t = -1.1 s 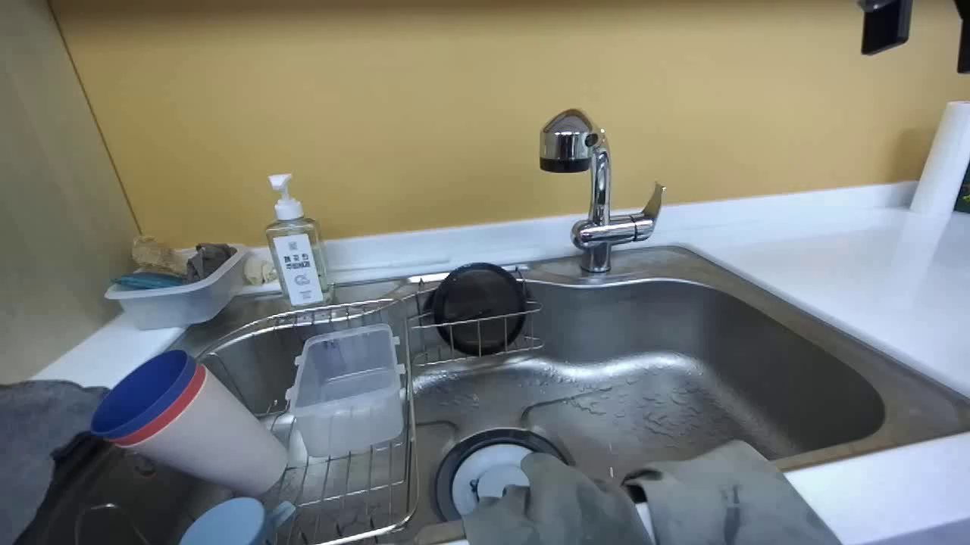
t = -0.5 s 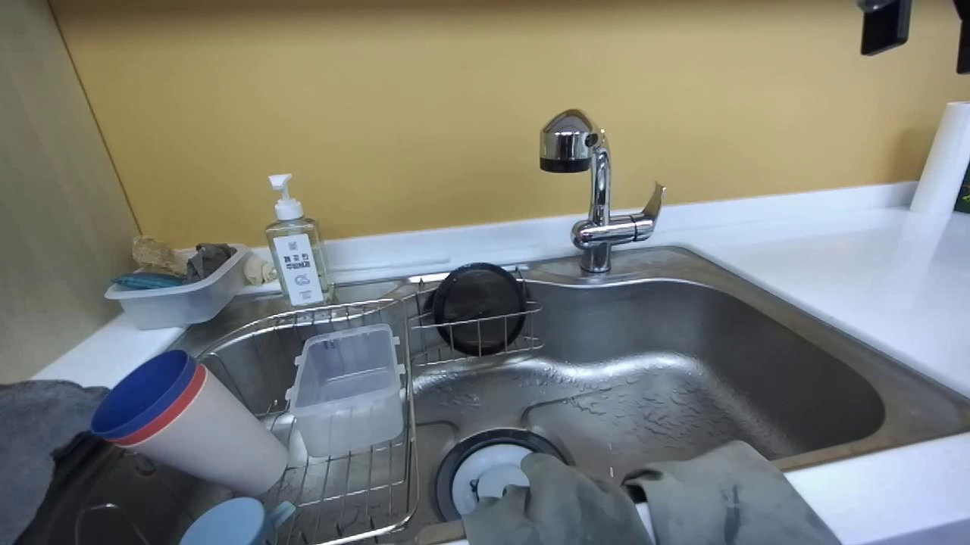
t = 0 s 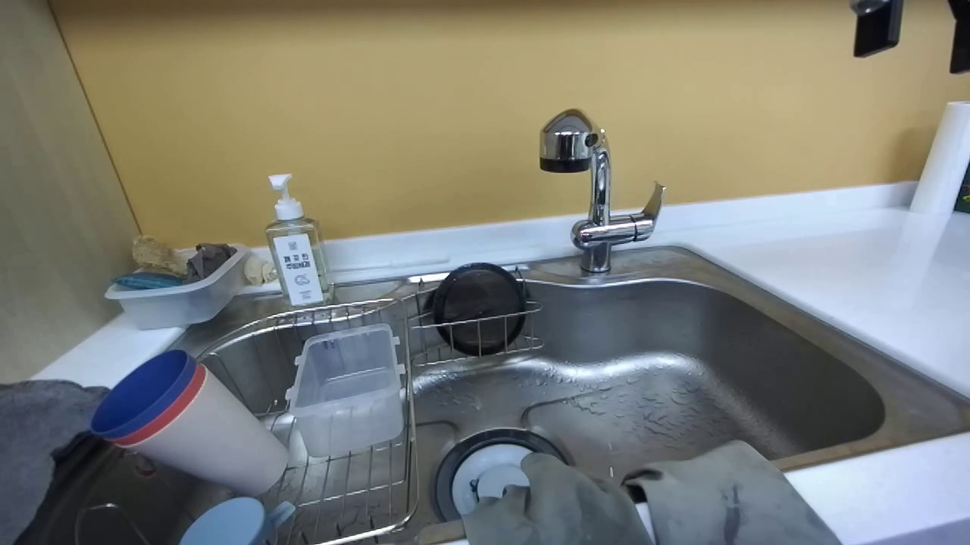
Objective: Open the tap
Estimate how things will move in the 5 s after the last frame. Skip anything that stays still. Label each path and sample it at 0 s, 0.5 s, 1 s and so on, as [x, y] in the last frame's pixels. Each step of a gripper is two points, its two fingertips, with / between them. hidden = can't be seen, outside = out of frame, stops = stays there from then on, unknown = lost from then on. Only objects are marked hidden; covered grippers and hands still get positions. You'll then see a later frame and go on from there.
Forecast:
gripper: outside [921, 44]/[833, 45] [879, 60]/[795, 67] [810, 74]/[733, 77] [750, 130]/[684, 134] [703, 165]/[644, 169] [698, 186]/[640, 189] [709, 194]/[652, 196] [720, 197]/[662, 197] [740, 199]/[680, 199] [749, 177]/[687, 176]

